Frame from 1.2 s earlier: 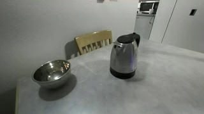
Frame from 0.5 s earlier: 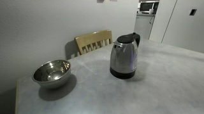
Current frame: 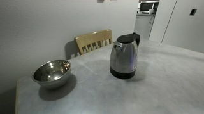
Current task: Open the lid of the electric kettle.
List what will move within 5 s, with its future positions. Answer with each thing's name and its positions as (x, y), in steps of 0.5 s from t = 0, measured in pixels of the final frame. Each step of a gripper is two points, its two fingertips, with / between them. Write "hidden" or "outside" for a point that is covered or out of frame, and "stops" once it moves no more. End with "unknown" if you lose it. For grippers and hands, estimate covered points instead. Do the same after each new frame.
gripper: outside outside outside (203, 17)/outside (182, 12)/(192, 15) (172, 16)/(179, 18) (171, 15)/(178, 16) (161, 8)/(167, 8) (147, 8)/(149, 8) (140, 9)/(139, 9) (137, 15)/(136, 15)

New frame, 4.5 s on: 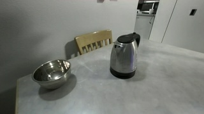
black kettle lid: (126, 39) (126, 39) (126, 39) (126, 39) (126, 39) (126, 39) (126, 39) (127, 35) (129, 30) stops
gripper: (139, 9)/(139, 9) (136, 15)/(136, 15) (135, 25)/(135, 25) (134, 30)/(134, 30) (134, 32)/(134, 32) (134, 32)/(134, 32) (135, 32)/(134, 32) (134, 33)/(134, 33) (134, 33)/(134, 33) (134, 33)/(134, 33) (131, 26)/(131, 26)

